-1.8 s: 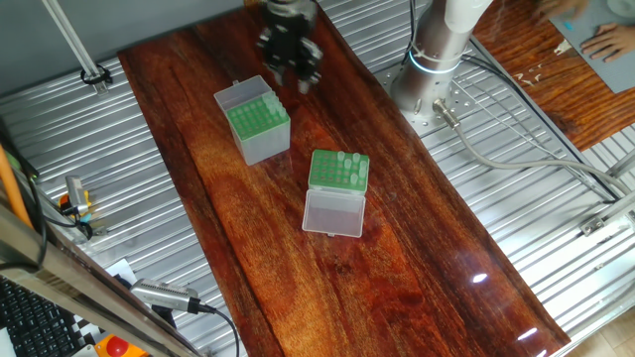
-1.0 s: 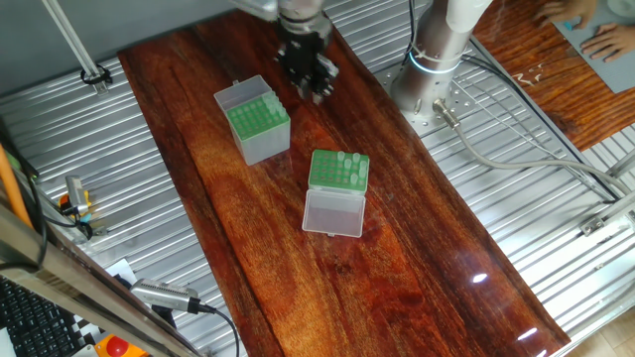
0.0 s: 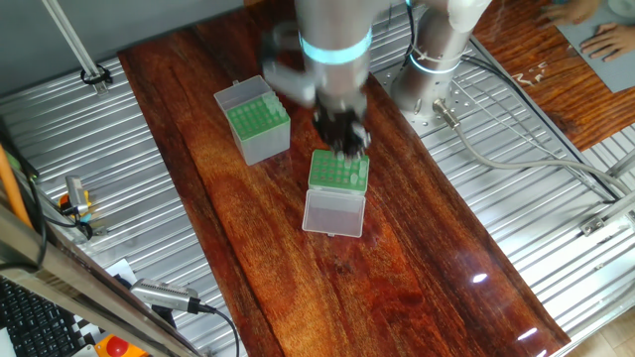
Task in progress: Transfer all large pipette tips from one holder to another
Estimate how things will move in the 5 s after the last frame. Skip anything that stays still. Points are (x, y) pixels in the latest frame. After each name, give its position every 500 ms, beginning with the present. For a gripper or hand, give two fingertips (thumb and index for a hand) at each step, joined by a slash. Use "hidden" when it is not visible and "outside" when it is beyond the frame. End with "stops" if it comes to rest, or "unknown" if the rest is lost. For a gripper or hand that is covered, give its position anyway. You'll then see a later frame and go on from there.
large clear pipette tip: (353, 186) hidden hidden hidden hidden (353, 185) (349, 179) (346, 169) (344, 163) (341, 161) (329, 146)
human hand on the right: (597, 31)/(580, 46) (597, 31)/(580, 46) (597, 31)/(580, 46) (611, 22)/(585, 46) outside outside outside outside outside outside outside
gripper: (348, 163)/(340, 159) (352, 172)/(345, 167) (352, 188)/(345, 183) (353, 185)/(345, 180) (356, 181)/(349, 177) (353, 180)/(349, 178) (350, 166)/(346, 164) (345, 146)/(340, 144) (345, 148)/(340, 146) (344, 145)/(340, 143) (323, 122)/(318, 120)

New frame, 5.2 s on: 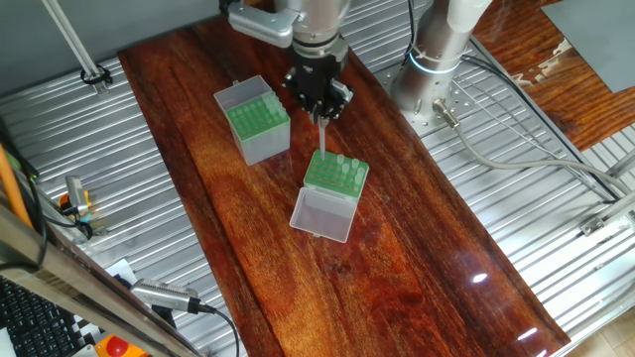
large clear pipette tip: (322, 138) (306, 125) (294, 115) (280, 100) (270, 89) (271, 90) (274, 92) stops
gripper: (322, 121)/(317, 119) (303, 107)/(299, 105) (290, 97)/(286, 95) (269, 73)/(265, 71) (262, 70)/(259, 69) (268, 76)/(264, 75) (273, 77)/(269, 75) stops

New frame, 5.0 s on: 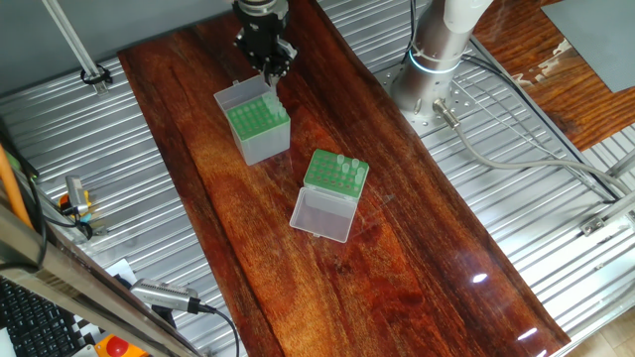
gripper: (272, 81)/(269, 79) (273, 92)/(269, 91) (275, 98)/(270, 97) (280, 100)/(263, 94) (290, 123)/(282, 119) (296, 130)/(288, 127) (327, 149)/(312, 144) (325, 151)/(312, 146) (344, 154)/(327, 149) (349, 154)/(333, 148) (349, 159)/(333, 153)

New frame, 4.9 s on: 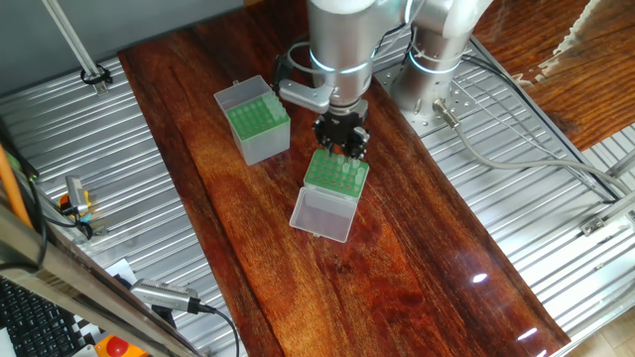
large clear pipette tip: (339, 167) (339, 167) (338, 163) (335, 159) (333, 152) (331, 143) (329, 135) (324, 133) (321, 131) (301, 116) (289, 103)
gripper: (349, 159)/(333, 153) (345, 159)/(335, 156) (336, 158)/(332, 157) (337, 150)/(333, 148) (338, 135)/(334, 133) (334, 125)/(329, 123) (328, 119)/(324, 117) (323, 116)/(318, 114) (323, 115)/(319, 113) (296, 96)/(292, 94) (286, 87)/(282, 86)

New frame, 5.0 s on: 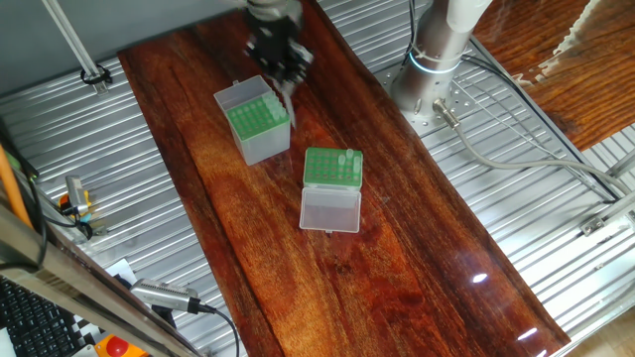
large clear pipette tip: (289, 103) (272, 90) (254, 80) (248, 78) (250, 81) (252, 81) (252, 81) (252, 87) (255, 106) stops
gripper: (289, 89)/(284, 88) (262, 70)/(258, 69) (249, 61)/(245, 60) (245, 64)/(241, 63) (250, 67)/(246, 65) (250, 66)/(246, 65) (251, 65)/(247, 64) (251, 73)/(247, 71) (253, 75)/(245, 73) (268, 87)/(243, 78) (288, 101)/(264, 89)

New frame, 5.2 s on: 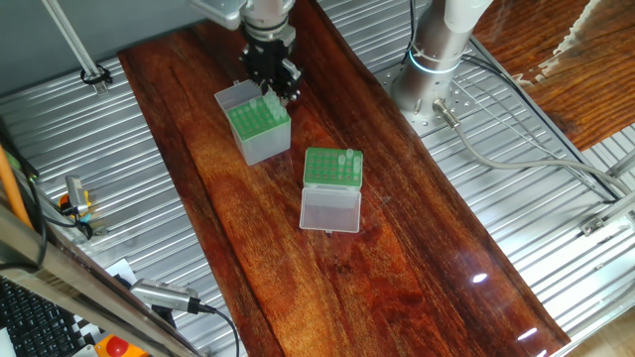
large clear pipette tip: (341, 168) (341, 168) (341, 168) (341, 168) (341, 168) (341, 168) (341, 168) (341, 168) (341, 168) (338, 164) (334, 153)
gripper: (284, 102)/(263, 91) (309, 120)/(292, 113) (320, 125)/(303, 118) (340, 146)/(324, 138) (341, 156)/(325, 147) (343, 159)/(328, 150) (349, 160)/(335, 151) (349, 162)/(335, 154) (345, 162)/(338, 158) (342, 153)/(338, 151) (336, 137)/(331, 135)

